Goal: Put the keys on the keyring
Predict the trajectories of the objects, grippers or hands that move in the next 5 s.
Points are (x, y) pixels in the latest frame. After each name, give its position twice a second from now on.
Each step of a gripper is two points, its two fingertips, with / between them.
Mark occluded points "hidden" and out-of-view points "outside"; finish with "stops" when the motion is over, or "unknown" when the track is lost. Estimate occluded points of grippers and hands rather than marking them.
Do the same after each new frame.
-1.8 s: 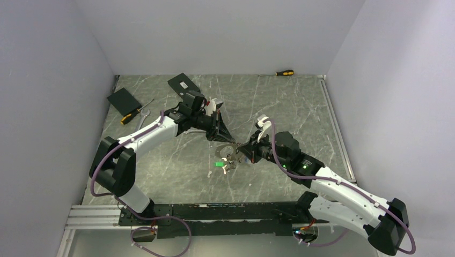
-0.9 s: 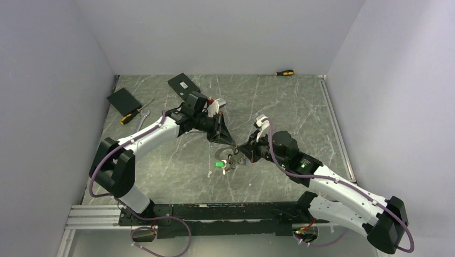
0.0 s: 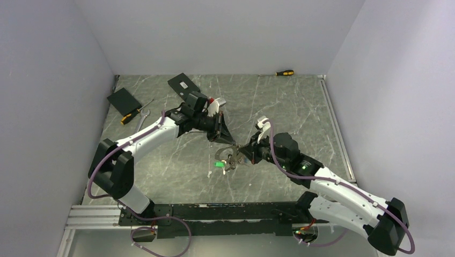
large metal keyring with green and blue tagged keys: (227, 155) (227, 155) (228, 156) (232, 157) (235, 163) (235, 164) (234, 165) (233, 169) (234, 169) (234, 167) (234, 165)
key with black tag: (238, 150) (238, 151) (238, 153) (240, 152) (241, 153) (242, 155) (241, 158) (240, 159) (240, 157) (240, 159) (241, 161)
robot's left gripper: (235, 143)/(235, 143) (235, 143)/(235, 143) (236, 144)/(236, 144) (234, 149)/(234, 149) (236, 150)/(236, 150) (237, 147)/(237, 147) (236, 151)/(236, 151) (237, 157)/(237, 157) (239, 157)/(239, 157) (240, 152)/(240, 152) (239, 150)/(239, 150)
robot's right gripper: (239, 148)/(239, 148) (239, 150)/(239, 150) (240, 149)/(240, 149) (241, 149)/(241, 149) (242, 150)/(242, 150) (242, 153)/(242, 153) (243, 155)/(243, 155) (242, 156)/(242, 156) (241, 154)/(242, 154) (240, 157)/(240, 157) (241, 159)/(241, 159)

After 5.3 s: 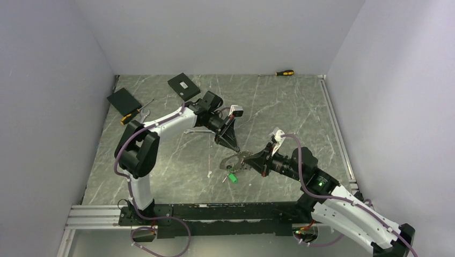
large metal keyring with green and blue tagged keys: (234, 163) (233, 166) (229, 180) stops
robot's left gripper: (239, 150)/(239, 150) (238, 151)/(238, 151) (228, 154)/(233, 148) (213, 143)/(222, 144) (220, 150)/(226, 154) (228, 160)/(230, 161) (228, 164)/(231, 166) (230, 161)/(231, 162) (237, 156)/(237, 156) (232, 160)/(232, 160) (229, 163)/(233, 166)
robot's right gripper: (244, 159)/(244, 159) (248, 157)/(248, 157) (246, 159)/(246, 159) (248, 155)/(248, 155) (252, 155)/(252, 155) stops

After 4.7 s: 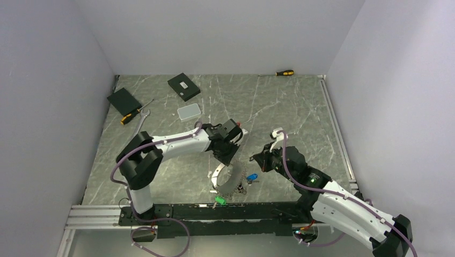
key with black tag: (251, 158) (251, 158) (252, 158) (252, 158) (252, 158) (252, 158) (253, 160) (251, 161) (246, 165) (243, 170) (240, 170)
robot's left gripper: (227, 164)/(228, 165) (230, 159)/(235, 161) (233, 157)/(237, 159) (233, 158)/(236, 159) (233, 160)/(236, 161) (234, 161)/(235, 161) (235, 162)/(235, 162) (239, 163)/(239, 163) stops
robot's right gripper: (254, 155)/(254, 155) (254, 155)/(254, 155) (255, 155)/(255, 155) (255, 155)/(255, 155) (255, 155)/(255, 155) (255, 155)/(255, 155) (256, 156)/(256, 156) (254, 157)/(254, 157) (247, 162)/(247, 162) (245, 166)/(245, 166) (244, 165)/(244, 165)

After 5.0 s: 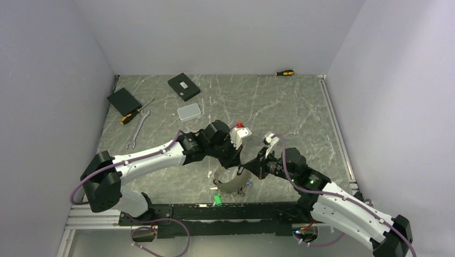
large metal keyring with green and blue tagged keys: (232, 178) (232, 179) (231, 180) (230, 180) (230, 178) (233, 173) (234, 173) (235, 171) stops
robot's left gripper: (240, 164)/(240, 164) (240, 165)/(240, 165) (241, 168)/(241, 168) (240, 168)/(240, 168) (239, 166)/(239, 166) (238, 164)/(238, 164) (238, 162)/(238, 162) (236, 157)/(236, 157) stops
robot's right gripper: (244, 165)/(244, 165) (244, 165)/(244, 165) (244, 165)/(244, 165) (244, 164)/(244, 164) (243, 163)/(243, 163) (243, 163)/(243, 163) (244, 162)/(244, 162) (242, 162)/(242, 162) (240, 159)/(240, 159) stops

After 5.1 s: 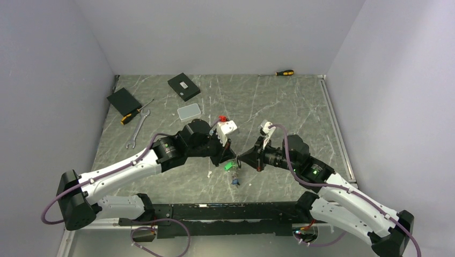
key with black tag: (239, 163) (240, 161) (239, 161) (238, 160) (239, 160) (238, 161) (238, 161) (237, 164) (237, 158) (239, 153) (240, 160)
robot's right gripper: (239, 157)/(239, 157) (238, 156)/(238, 156) (240, 157)/(240, 157) (239, 157)/(239, 157) (239, 156)/(239, 156) (240, 156)/(240, 156) (240, 156)/(240, 156) (239, 156)/(239, 156) (236, 159)/(239, 155) (242, 160)/(247, 151) (242, 159)/(245, 151)

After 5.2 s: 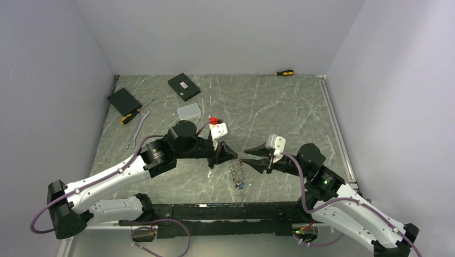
large metal keyring with green and blue tagged keys: (236, 172) (235, 171) (233, 172) (234, 172) (234, 173) (235, 173) (234, 173) (235, 172) (238, 163) (244, 149) (249, 148)
key with black tag: (240, 163) (241, 165) (239, 165) (239, 165) (240, 166) (240, 165) (240, 165) (241, 164) (243, 158) (246, 151) (249, 146)
robot's left gripper: (237, 156)/(237, 156) (237, 157)/(237, 157) (238, 157)/(238, 157) (238, 158)/(238, 158) (238, 158)/(238, 158) (238, 158)/(238, 158) (237, 158)/(237, 158) (237, 158)/(237, 158) (230, 141)/(239, 161) (238, 153)/(246, 165) (242, 144)/(251, 158)
robot's right gripper: (241, 159)/(243, 151) (239, 161)/(240, 156) (238, 161)/(239, 157) (238, 159)/(238, 156) (237, 158)/(238, 156) (238, 158)/(239, 152) (238, 156)/(239, 153) (238, 157)/(238, 157) (243, 144)/(244, 144) (248, 135)/(248, 135) (250, 136)/(250, 136)

